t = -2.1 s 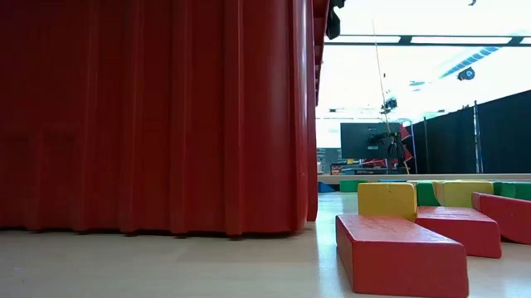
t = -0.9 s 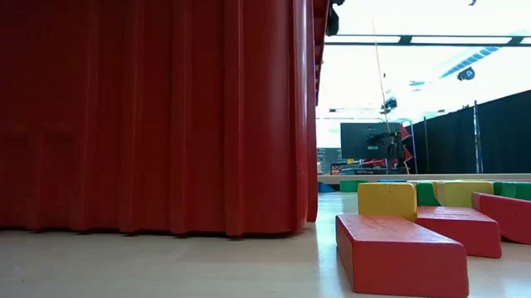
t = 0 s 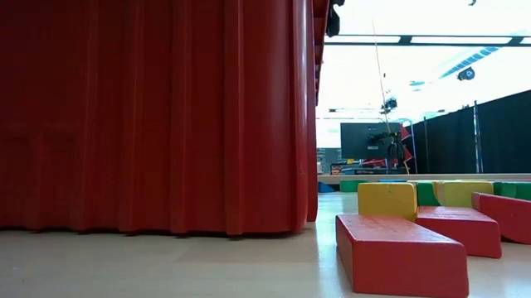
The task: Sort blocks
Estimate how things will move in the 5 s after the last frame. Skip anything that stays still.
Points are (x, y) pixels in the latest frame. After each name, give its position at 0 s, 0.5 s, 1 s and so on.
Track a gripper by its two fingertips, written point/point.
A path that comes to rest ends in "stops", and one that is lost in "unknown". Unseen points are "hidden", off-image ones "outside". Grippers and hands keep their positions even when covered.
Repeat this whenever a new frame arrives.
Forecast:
red plastic bin: (154, 114) (154, 113) (158, 113) (165, 116) stops

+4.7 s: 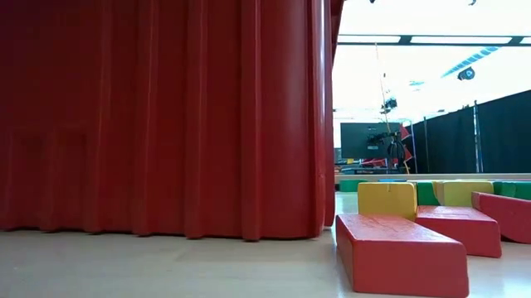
black robot gripper: outside outside outside (335, 55)/(315, 41) (335, 54)/(315, 41) (336, 52)/(315, 39) (336, 50)/(315, 38) (336, 57)/(315, 43) (339, 58)/(318, 44) (344, 59)/(321, 44) (348, 61)/(324, 46)

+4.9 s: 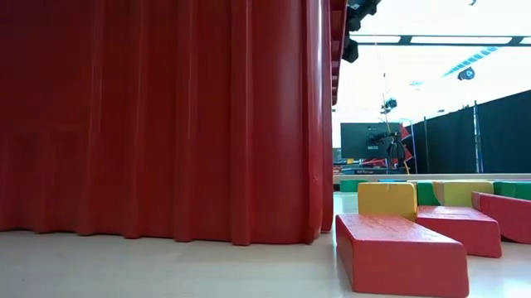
red plastic bin: (163, 118) (157, 120) (154, 118) (155, 115) (158, 115) (158, 117) (157, 114) (157, 114) (156, 110) (154, 106) (158, 112)
black robot gripper: (348, 61)/(324, 46) (347, 62)/(324, 47) (345, 61)/(322, 46) (345, 56)/(322, 42) (348, 49)/(325, 35) (352, 40)/(327, 28) stops

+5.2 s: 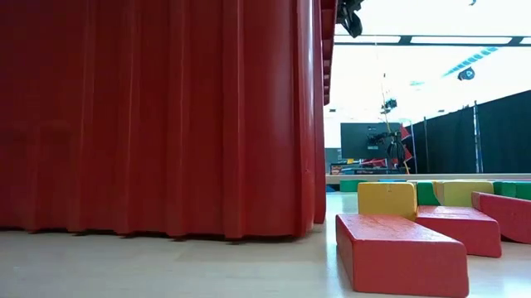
red plastic bin: (159, 115) (152, 105) (146, 105) (145, 106) (144, 106) (144, 106) (144, 106) (144, 106) (145, 108) (146, 111) (145, 113)
black robot gripper: (354, 36)/(327, 25) (355, 35)/(318, 23) (355, 35)/(311, 24) (342, 40)/(304, 25) (337, 40)/(302, 25) (335, 47)/(301, 33) (334, 49)/(301, 35) (332, 55)/(300, 39) (329, 63)/(299, 46) (332, 63)/(302, 47) (336, 61)/(304, 46)

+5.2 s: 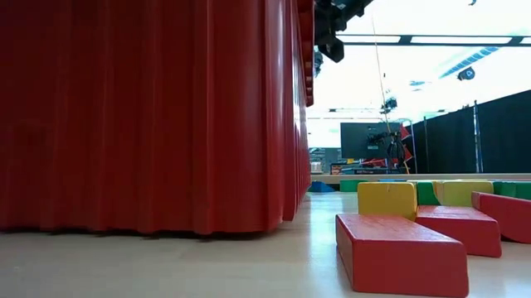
black robot gripper: (336, 61)/(304, 46) (341, 56)/(302, 39) (335, 53)/(299, 37) (327, 53)/(296, 38) (316, 65)/(290, 46) (314, 64)/(289, 46) (318, 56)/(293, 40) (325, 51)/(299, 37) (328, 52)/(302, 38) (331, 53)/(304, 39) (334, 54)/(306, 40)

